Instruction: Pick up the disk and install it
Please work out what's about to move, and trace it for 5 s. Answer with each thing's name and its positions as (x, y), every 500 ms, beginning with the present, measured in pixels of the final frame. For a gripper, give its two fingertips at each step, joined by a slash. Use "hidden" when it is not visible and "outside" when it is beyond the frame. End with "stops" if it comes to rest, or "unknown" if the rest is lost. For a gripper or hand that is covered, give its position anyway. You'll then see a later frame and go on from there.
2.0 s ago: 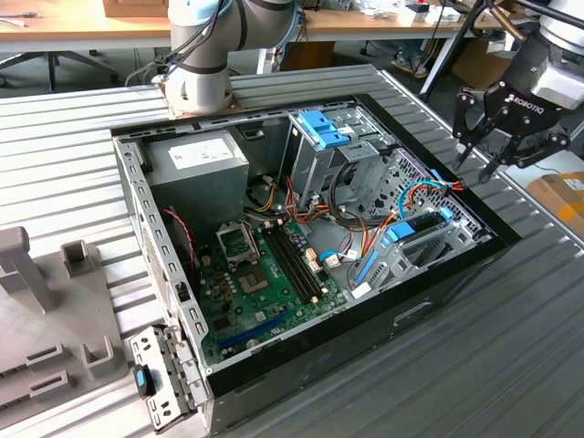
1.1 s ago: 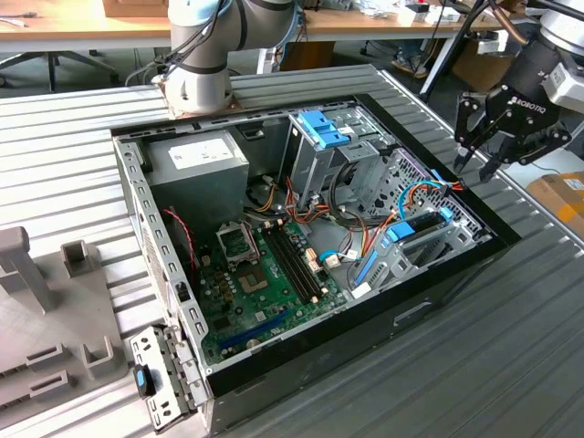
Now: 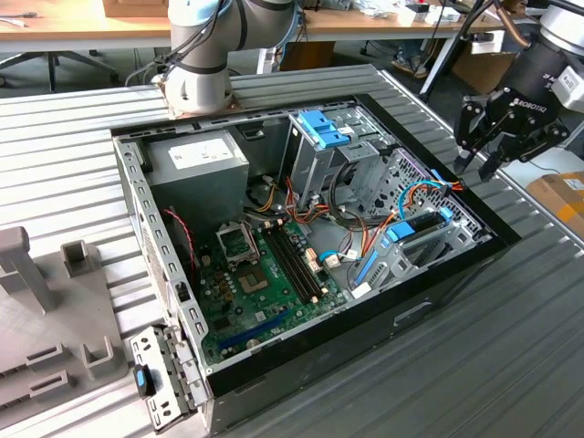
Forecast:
gripper: (460, 167)/(484, 172) (460, 167)/(483, 172) (460, 167)/(483, 172) (460, 168)/(483, 172) (458, 167)/(481, 171) (456, 165)/(478, 169) (458, 170)/(480, 174) (462, 174)/(484, 178) stops

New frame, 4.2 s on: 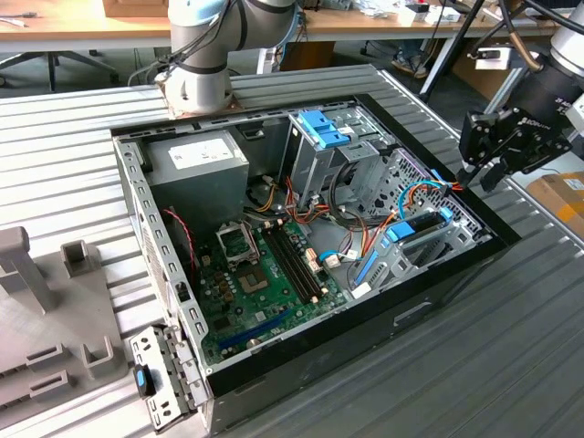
gripper: (463, 179)/(485, 182) (460, 176)/(482, 180) (460, 178)/(481, 182) (460, 179)/(481, 183) (459, 181)/(480, 185) (458, 182)/(479, 186) (458, 182)/(479, 186) (464, 184)/(472, 186) stops

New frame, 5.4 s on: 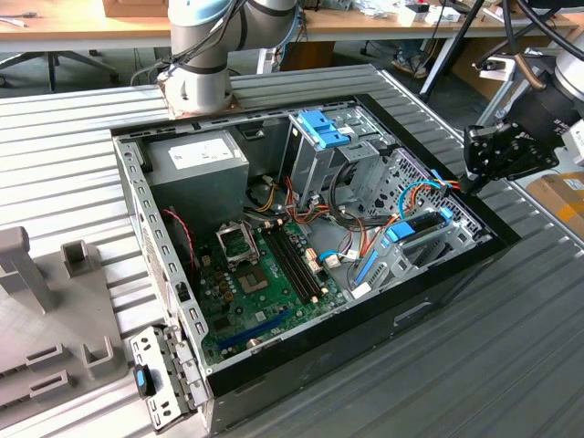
black power connector with colored wires: (462, 184) (466, 180) (469, 176) (470, 174) (470, 174) (464, 176) (459, 178) (456, 180) (452, 182) stops
gripper: (466, 184)/(470, 185) (469, 180)/(474, 181) (473, 174)/(478, 175) (474, 172)/(479, 173) (475, 172)/(480, 174) (469, 175)/(474, 176) (463, 177)/(468, 178) (456, 180)/(461, 182) stops

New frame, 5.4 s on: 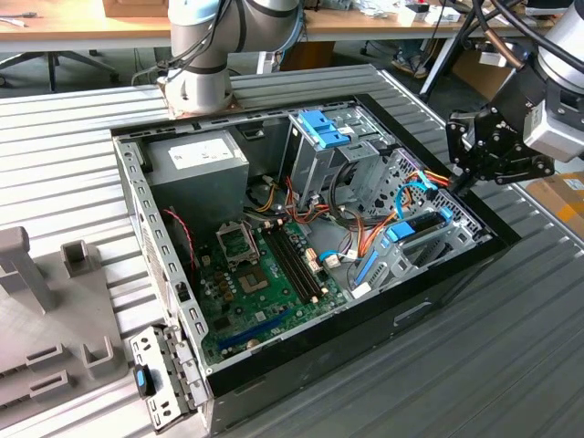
gripper: (456, 183)/(461, 185) (456, 183)/(461, 185) (453, 184)/(458, 186) (454, 185)/(459, 188) (455, 186)/(460, 189) (456, 187)/(461, 190) (456, 188)/(460, 191) (453, 189)/(458, 192) (449, 190)/(454, 194) stops

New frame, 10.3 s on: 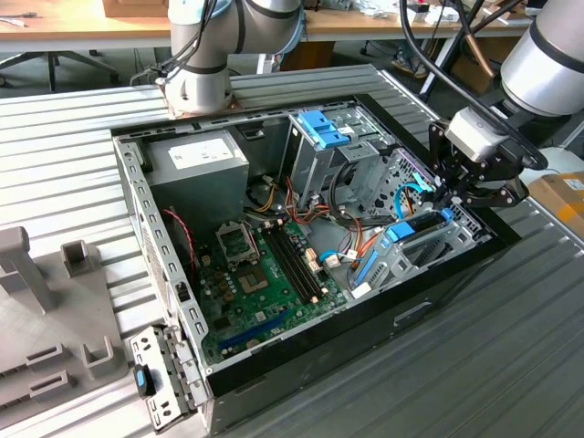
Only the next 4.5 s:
black power connector with colored wires: (437, 198) (437, 198) (436, 199) (436, 200) (437, 204) (437, 207) (434, 209) stops
gripper: (440, 198)/(444, 202) (440, 198)/(444, 202) (440, 198)/(444, 202) (439, 197)/(443, 201) (437, 196)/(441, 201) (438, 204)/(441, 208) (436, 205)/(440, 209) stops

